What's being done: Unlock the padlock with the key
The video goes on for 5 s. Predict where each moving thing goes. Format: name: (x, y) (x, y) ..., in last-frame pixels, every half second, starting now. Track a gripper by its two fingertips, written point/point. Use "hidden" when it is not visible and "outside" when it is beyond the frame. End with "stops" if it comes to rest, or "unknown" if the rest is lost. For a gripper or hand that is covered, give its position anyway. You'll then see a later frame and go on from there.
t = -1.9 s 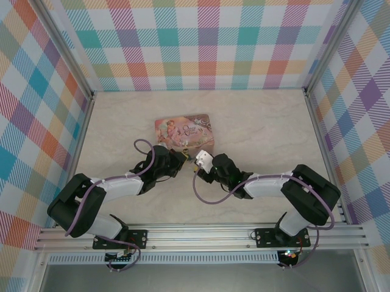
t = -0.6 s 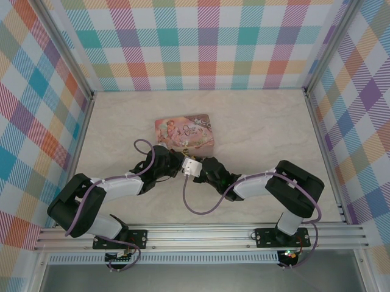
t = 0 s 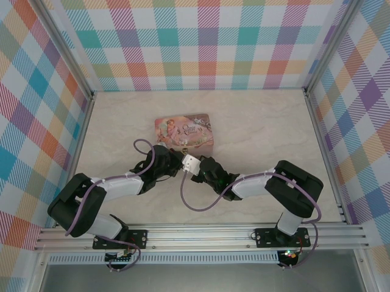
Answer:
small blue padlock: hidden (190, 156) (191, 158) (193, 157) (193, 157) (193, 157) (196, 157) (200, 158) stops
small silver key: hidden (191, 161) (194, 162) (196, 161) (196, 161) (196, 161) (199, 161) (204, 162) stops
robot's left gripper: (186, 157)/(186, 157) (187, 157)/(187, 157) (189, 159)/(189, 159) (192, 165)/(195, 159) (165, 154)/(175, 143) (155, 154)/(167, 142) (164, 155)/(176, 144) (162, 154)/(174, 143) (169, 129)/(183, 121) (176, 132)/(190, 124) (177, 131)/(190, 123)
robot's right gripper: (191, 160)/(191, 160) (191, 161)/(192, 161) (199, 163)/(210, 156) (209, 163)/(222, 158) (211, 159)/(226, 158) (208, 136)/(221, 139) (203, 130)/(214, 132) (214, 141)/(228, 137) (207, 166)/(217, 156) (202, 165)/(209, 157) (200, 164)/(206, 157)

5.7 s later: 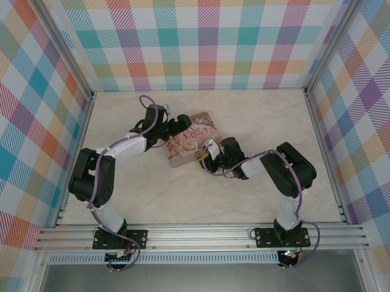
small blue padlock: (200, 158) hidden hidden hidden (207, 160) stops
small silver key: (202, 162) hidden hidden hidden (210, 165) (209, 165) (209, 165) stops
robot's left gripper: (176, 131)/(190, 123) (178, 134)/(191, 126) (179, 137)/(192, 130) (180, 137)/(193, 130) (180, 137)/(193, 130) (180, 137)/(193, 130) (180, 137)/(193, 130) (180, 137)/(193, 130) (180, 141)/(193, 134) stops
robot's right gripper: (198, 161)/(200, 159) (204, 160)/(205, 159) (210, 156)/(211, 155) (210, 163)/(219, 156) (214, 166)/(224, 159) (209, 167)/(216, 162) (208, 163)/(212, 160) (208, 161)/(208, 161) (210, 159)/(210, 159) (210, 156)/(210, 156) (211, 155)/(211, 155)

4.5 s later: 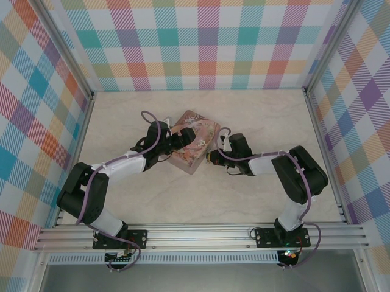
pink illustrated tin box: (190, 142) (189, 143) (189, 144) (190, 145) (191, 146) (189, 146) (186, 147) (183, 147) (173, 145) stops
small blue padlock: (208, 156) (208, 158) (207, 160) (207, 162) (207, 161) (206, 159) (206, 157) (212, 151) (216, 166) (221, 179) (225, 185)
small silver key: (208, 162) (207, 163) (206, 165) (205, 168) (206, 167) (205, 165) (205, 162) (211, 157) (215, 173) (221, 186) (224, 192)
robot's left gripper: (181, 142)/(194, 135) (180, 142)/(193, 134) (173, 143)/(188, 136) (194, 150)/(208, 145) (197, 154)/(211, 149) (194, 156)/(207, 151) (190, 157)/(202, 152) (185, 158)/(197, 152) (169, 153)/(182, 144) (161, 149)/(176, 140) (138, 137)/(153, 127)
robot's right gripper: (210, 156)/(210, 156) (211, 155)/(211, 155) (209, 161)/(209, 161) (208, 163)/(208, 163) (209, 163)/(209, 163) (207, 161)/(207, 161) (207, 159)/(208, 159) (213, 151)/(213, 151) (218, 164)/(218, 164) (219, 185)/(221, 186) (231, 160)/(243, 162)

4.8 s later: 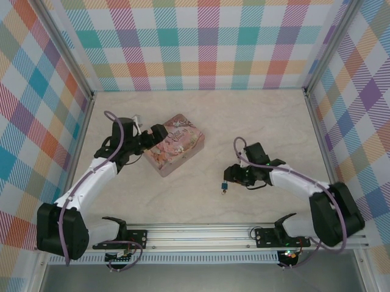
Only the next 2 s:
robot's left gripper: (150, 142)/(165, 132) (114, 138)/(131, 126) (106, 157)/(124, 146) (113, 157)/(131, 149) (123, 146)/(143, 144)
robot's right gripper: (224, 178)/(232, 180) (252, 140)/(271, 145) (257, 148)/(276, 151) (255, 143)/(274, 143) (256, 141)/(275, 140)

